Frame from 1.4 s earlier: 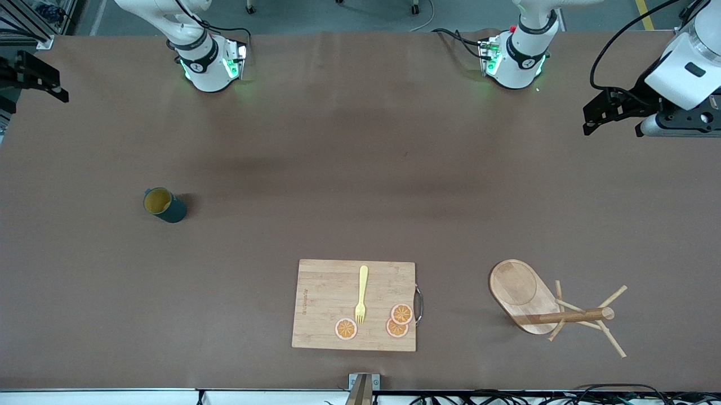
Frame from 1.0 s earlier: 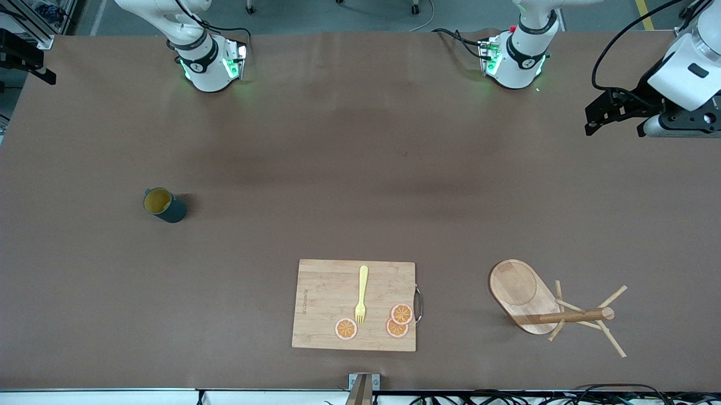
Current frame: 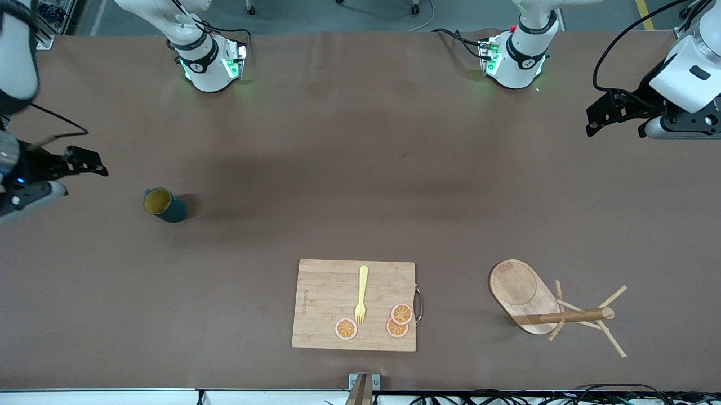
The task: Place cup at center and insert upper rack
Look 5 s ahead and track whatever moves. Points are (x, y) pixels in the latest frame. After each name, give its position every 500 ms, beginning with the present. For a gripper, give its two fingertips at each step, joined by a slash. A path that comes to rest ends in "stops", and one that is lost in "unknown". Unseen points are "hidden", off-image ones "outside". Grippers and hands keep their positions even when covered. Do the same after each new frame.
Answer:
dark teal cup: (164, 205) (164, 205) (164, 205) (173, 203) (231, 191) (289, 180) (330, 175) (357, 177) (381, 179) stops
robot's left gripper: (592, 132)/(640, 132) (591, 132)/(639, 133) (590, 133)/(637, 133) (589, 133)/(637, 133) (589, 133)/(636, 134) (588, 134)/(635, 134) (587, 135)/(633, 136) (584, 137)/(630, 137) (581, 139)/(627, 140) (564, 139)/(609, 137) (512, 133)/(554, 127)
robot's right gripper: (66, 189)/(103, 172) (112, 213)/(139, 190) (134, 217)/(156, 196) (149, 212)/(157, 205) (175, 203)/(176, 202) (263, 186)/(265, 186) (340, 174)/(341, 174) (378, 176)/(379, 176) (370, 181)/(371, 181) (364, 183)/(371, 181) (347, 180)/(376, 170)

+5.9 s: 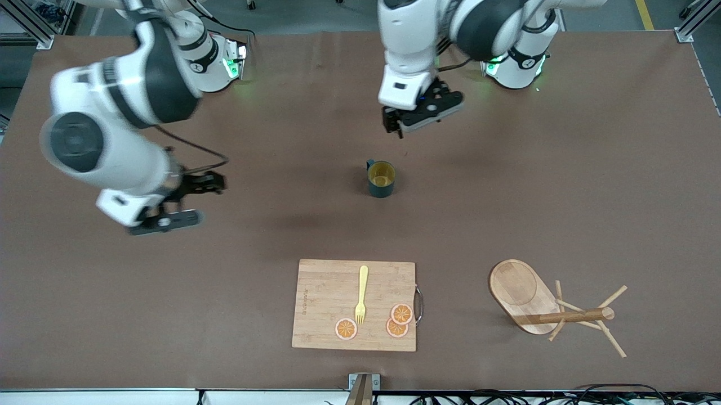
dark teal cup: (381, 179) (381, 179) (381, 179) (381, 179) (381, 180) (378, 181) (398, 184) (429, 194) (478, 224) (511, 248) (528, 267)
robot's left gripper: (400, 136)/(434, 120) (364, 147)/(390, 132) (355, 163)/(378, 151) (361, 171)/(380, 161) (364, 174)/(376, 167) (366, 174)/(372, 171) (367, 178)/(372, 173) (410, 180)/(416, 174) (476, 213)/(482, 207) (520, 239)/(523, 232) (543, 274)/(542, 266)
robot's right gripper: (176, 197)/(216, 190) (65, 206)/(108, 202) (51, 191)/(93, 189) (33, 147)/(78, 147) (33, 128)/(79, 128) (33, 115)/(79, 114) (34, 117)/(81, 115) (34, 119)/(81, 115) (31, 116)/(79, 112) (29, 113)/(76, 110) (27, 112)/(75, 108)

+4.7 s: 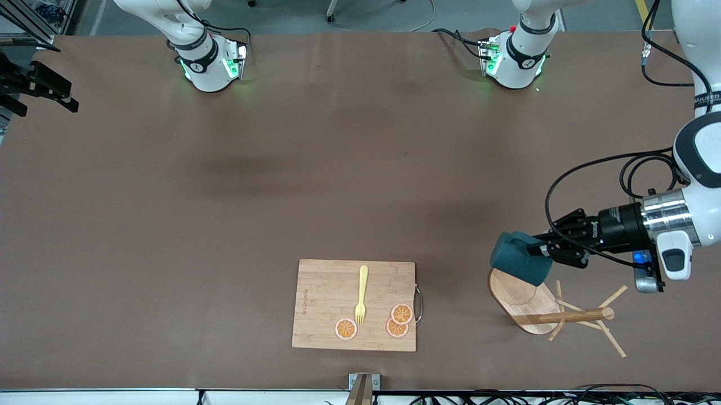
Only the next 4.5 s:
dark teal cup: (522, 258) (532, 274) (543, 290) (553, 304) stops
robot's left gripper: (533, 251)/(534, 244) (551, 281)/(549, 273) (559, 290)/(556, 282) (576, 299)/(571, 291) (586, 302)/(581, 294) (583, 304)/(575, 292) (595, 296)/(588, 267) (602, 220)/(622, 202) (596, 175)/(640, 169) (578, 147)/(625, 145)

